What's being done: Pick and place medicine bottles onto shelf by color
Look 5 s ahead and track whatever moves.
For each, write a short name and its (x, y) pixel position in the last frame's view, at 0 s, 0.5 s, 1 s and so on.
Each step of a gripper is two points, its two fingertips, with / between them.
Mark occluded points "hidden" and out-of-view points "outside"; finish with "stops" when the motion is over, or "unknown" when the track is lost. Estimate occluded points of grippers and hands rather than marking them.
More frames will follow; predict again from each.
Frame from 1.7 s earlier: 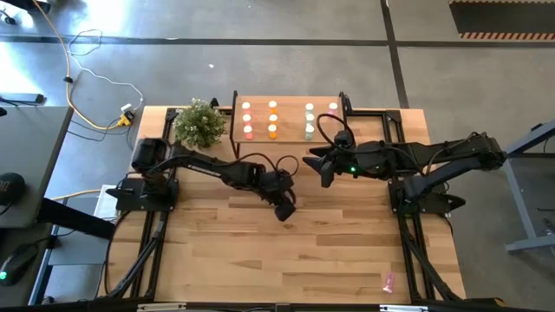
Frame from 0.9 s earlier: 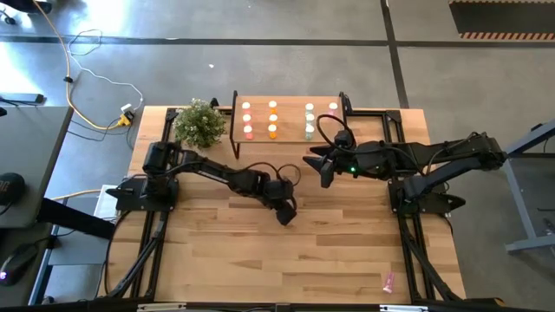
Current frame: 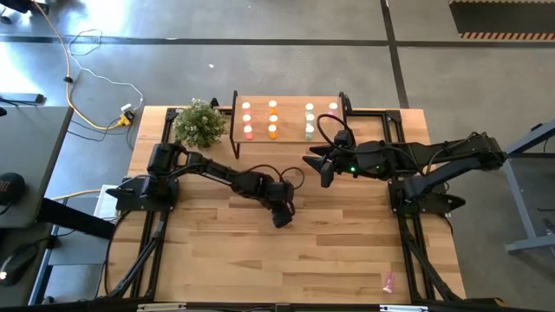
pink bottle with white cap: hidden (271, 209) (263, 204) (253, 199) hidden (250, 206) (258, 206) stops
robot's left gripper: (282, 205)/(284, 209) (272, 207)/(273, 212) (260, 200)/(259, 206) (252, 195)/(251, 201) (243, 201)/(242, 207) (244, 203)/(240, 209) (253, 200)/(248, 204) (260, 197)/(256, 200) (263, 197)/(259, 199) stops
robot's right gripper: (303, 157)/(309, 150) (302, 163)/(308, 155) (303, 175)/(308, 166) (289, 180)/(291, 168) (271, 190)/(273, 179) (258, 207)/(259, 202) stops

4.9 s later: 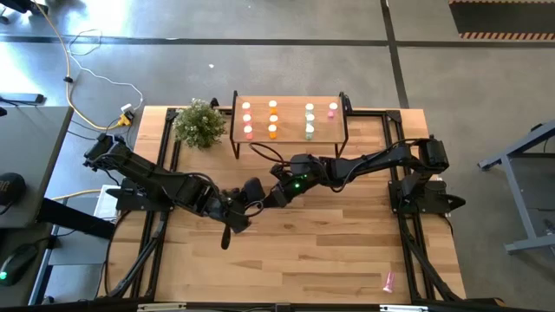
pink bottle with white cap: (258, 205) (263, 195) (272, 181) (310, 141) (345, 104) (346, 115) (347, 127) (332, 144) (328, 146) (332, 139) (334, 133)
robot's left gripper: (265, 196)/(258, 199) (263, 188)/(256, 195) (254, 181)/(249, 191) (249, 160)/(249, 174) (246, 149)/(249, 162) (244, 139)/(248, 152) (246, 133)/(250, 146) (243, 129)/(247, 142) (234, 119)/(239, 132) stops
robot's right gripper: (258, 206)/(259, 205) (257, 200)/(259, 200) (268, 191)/(270, 190) (297, 149)/(300, 147) (345, 103)/(349, 100) (356, 112)/(361, 110) (346, 123)/(351, 122) (327, 141)/(331, 140) (323, 145)/(328, 144) (329, 137)/(335, 137) (331, 132)/(337, 132)

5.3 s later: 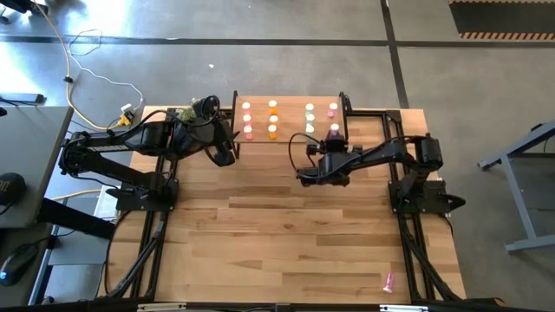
robot's right gripper: (330, 131)/(336, 132) (331, 130)/(337, 131) (331, 131)/(336, 132) (330, 133)/(339, 134) (329, 133)/(341, 135) (330, 133)/(342, 135) (331, 132)/(343, 134) (331, 130)/(344, 132) (330, 126)/(343, 127) (332, 118)/(346, 119) (337, 104)/(352, 103)

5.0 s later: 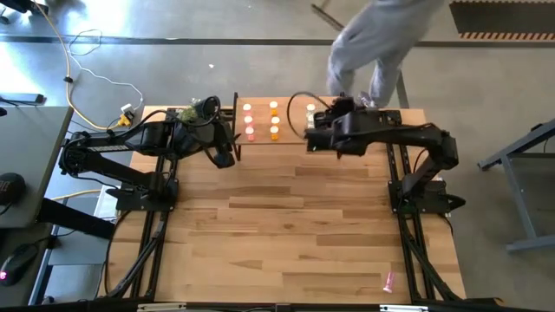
robot's right gripper: (337, 104)/(352, 103) (344, 103)/(356, 95) (347, 140)/(350, 130) (334, 155)/(336, 145) (333, 151)/(335, 140) (333, 149)/(336, 138) (332, 146)/(334, 134) (330, 144)/(332, 132) (337, 146)/(339, 134) (333, 143)/(335, 131) (333, 139)/(336, 128)

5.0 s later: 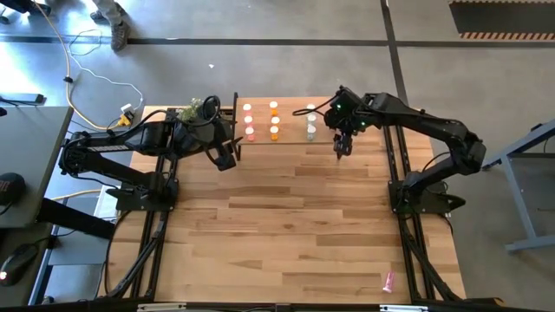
robot's left gripper: (237, 123)/(242, 136) (236, 120)/(241, 133) (233, 114)/(239, 126) (241, 129)/(243, 143) stops
robot's right gripper: (333, 139)/(336, 128) (327, 142)/(333, 133) (328, 173)/(338, 167) (340, 214)/(353, 213) (355, 252)/(368, 250) (377, 272)/(384, 262) (397, 283)/(390, 269) (398, 284)/(387, 272) (396, 287)/(385, 277) (394, 287)/(384, 278) (390, 285)/(386, 282)

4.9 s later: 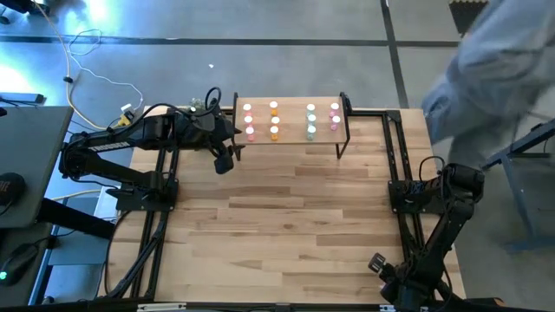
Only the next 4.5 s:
pink bottle with white cap: hidden hidden (329, 254) (312, 196) (317, 152) (338, 130) (337, 137) (337, 144) (335, 145) (335, 137)
robot's left gripper: (241, 133)/(245, 146) (241, 131)/(244, 144) (238, 121)/(242, 133) (234, 114)/(240, 126) (234, 114)/(239, 127) (235, 114)/(240, 127) stops
robot's right gripper: (391, 285)/(386, 281) (375, 285)/(372, 281) (328, 258)/(330, 253) (306, 194)/(309, 191) (307, 150)/(312, 149) (343, 121)/(348, 120) (353, 129)/(357, 129) (338, 142)/(342, 141) (330, 143)/(334, 142) (333, 135)/(337, 135)

